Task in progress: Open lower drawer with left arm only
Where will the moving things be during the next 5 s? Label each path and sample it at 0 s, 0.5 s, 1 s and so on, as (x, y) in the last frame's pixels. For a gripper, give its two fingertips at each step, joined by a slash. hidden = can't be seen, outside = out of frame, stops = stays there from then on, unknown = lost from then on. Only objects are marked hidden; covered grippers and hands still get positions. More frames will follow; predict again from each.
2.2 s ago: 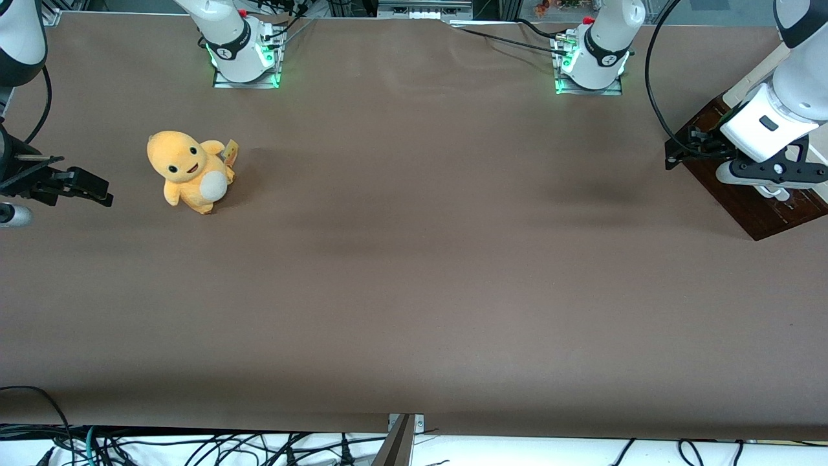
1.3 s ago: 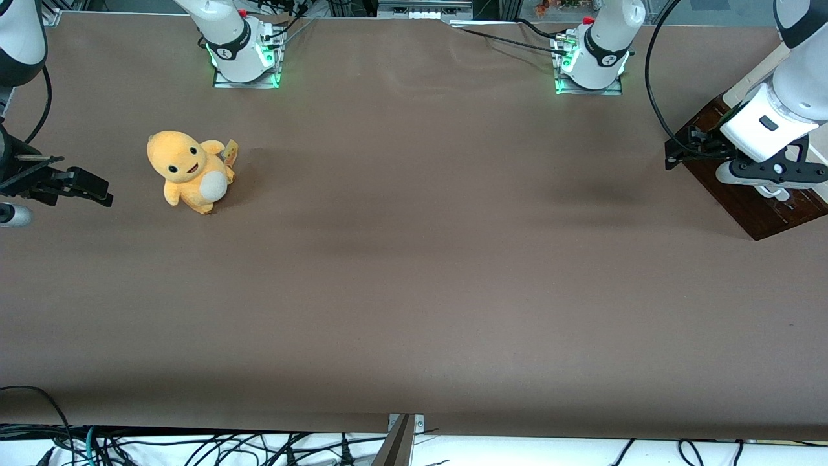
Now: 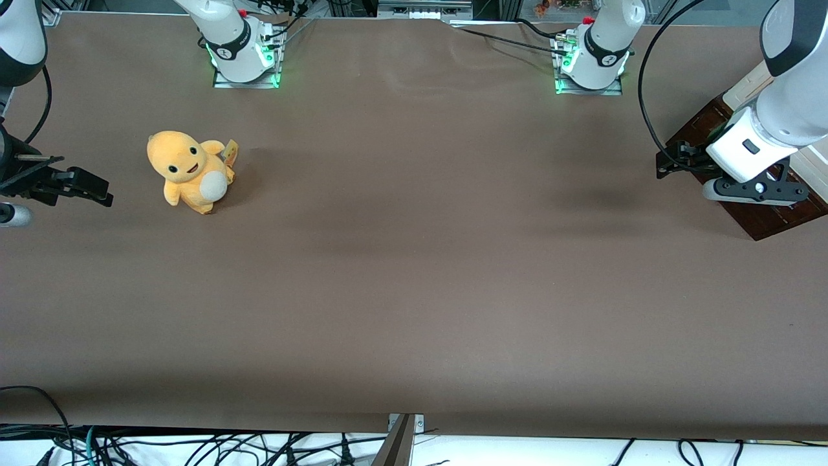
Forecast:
gripper: (660, 174)/(709, 177) (672, 173)/(723, 170) (671, 182)/(723, 172) (655, 170)/(695, 155) (687, 172)/(721, 155) (718, 170)/(748, 150) (734, 173)/(762, 152) (739, 166)/(755, 154) (744, 162)/(750, 158) stops

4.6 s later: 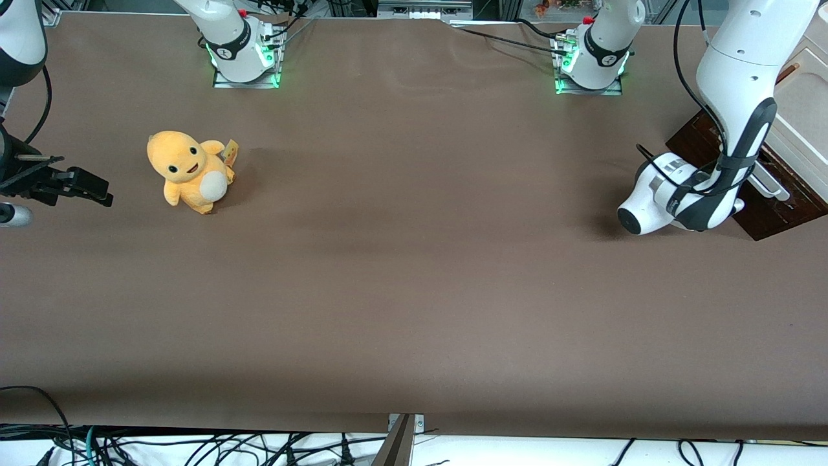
lower wooden drawer with metal handle: (787, 154) (782, 158) (776, 161) (771, 165) (767, 167) (763, 169) stops
gripper: (744, 162)/(749, 159) (738, 167)/(744, 164) (733, 171)/(739, 167) (725, 177)/(730, 173) (722, 179)/(728, 175) (718, 180)/(723, 176) stops

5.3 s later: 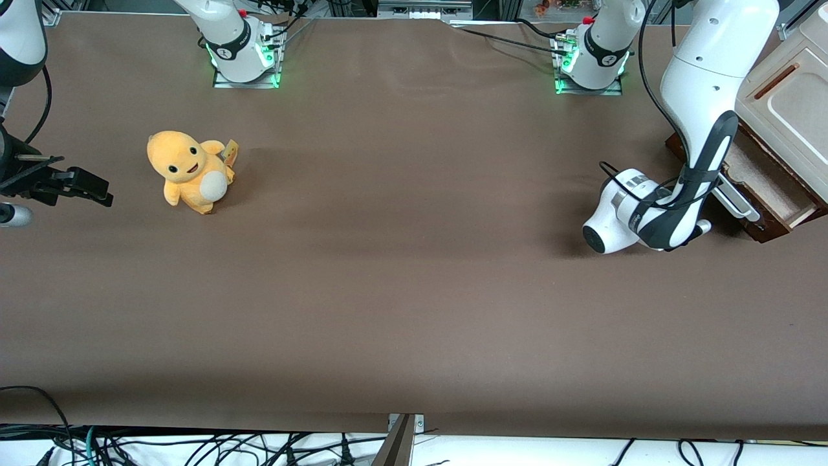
gripper: (715, 182)/(720, 178) (712, 183)/(717, 179) (712, 183)/(717, 179) (698, 188)/(720, 172) (688, 188)/(714, 169) (668, 195)/(703, 173) (670, 186)/(717, 167) (668, 156)/(718, 148) (677, 178)/(726, 180) (653, 170)/(702, 175) (668, 170)/(717, 173)

